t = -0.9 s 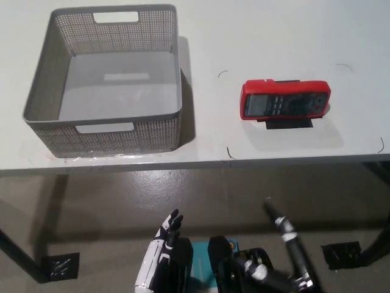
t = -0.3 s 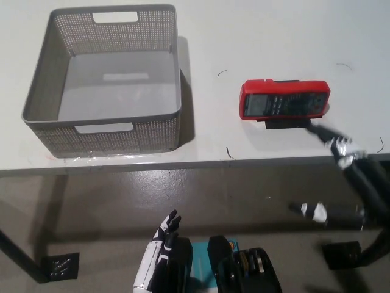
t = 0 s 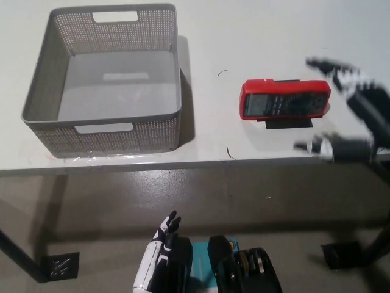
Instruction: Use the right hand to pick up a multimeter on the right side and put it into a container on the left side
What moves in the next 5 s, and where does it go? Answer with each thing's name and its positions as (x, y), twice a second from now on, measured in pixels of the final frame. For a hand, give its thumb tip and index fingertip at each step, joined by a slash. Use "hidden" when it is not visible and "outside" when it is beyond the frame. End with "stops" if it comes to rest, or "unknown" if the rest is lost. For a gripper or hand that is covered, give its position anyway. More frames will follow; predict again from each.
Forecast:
red multimeter: (286, 99) (286, 99) (286, 99) (286, 99) (286, 99) (286, 99) (284, 98) (288, 85) (303, 82) (310, 79) (264, 68)
left robot hand: (177, 234)/(175, 211) (171, 237)/(174, 213) (172, 237)/(175, 214) (172, 238)/(175, 214) (172, 240)/(175, 217) (175, 242)/(178, 219) (177, 241)/(180, 218) (175, 237)/(179, 214) (175, 239)/(179, 216) (175, 241)/(179, 219) (176, 242)/(179, 219)
right robot hand: (294, 146)/(307, 62) (288, 65)/(297, 0) (282, 65)/(291, 21) (261, 70)/(272, 32) (275, 97)/(281, 59) (277, 112)/(283, 80) (275, 111)/(281, 77) (281, 92)/(289, 67) (301, 81)/(309, 71) (314, 73)/(314, 75) (275, 61)/(261, 67)

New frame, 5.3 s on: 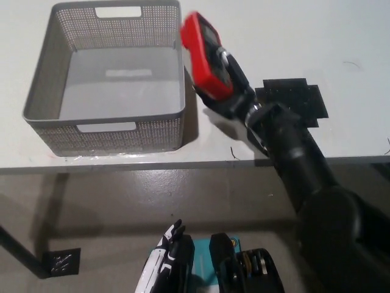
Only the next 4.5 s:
red multimeter: (207, 56) (196, 22) (157, 34) (122, 60) (111, 74) (99, 98) stops
left robot hand: (177, 243)/(180, 220) (182, 247)/(180, 229) (183, 261)/(181, 241) (187, 274)/(184, 254) (190, 278)/(190, 256) (192, 281)/(195, 258) (193, 286)/(194, 264) (192, 289)/(193, 266) (191, 289)/(192, 266) (189, 286)/(188, 264)
right robot hand: (219, 49)/(202, 56) (208, 8)/(189, 20) (165, 20)/(151, 33) (128, 44)/(122, 62) (123, 22)/(113, 36) (112, 0)/(96, 0) outside (274, 42)/(286, 28) (299, 146)/(319, 98) (254, 280)/(274, 237)

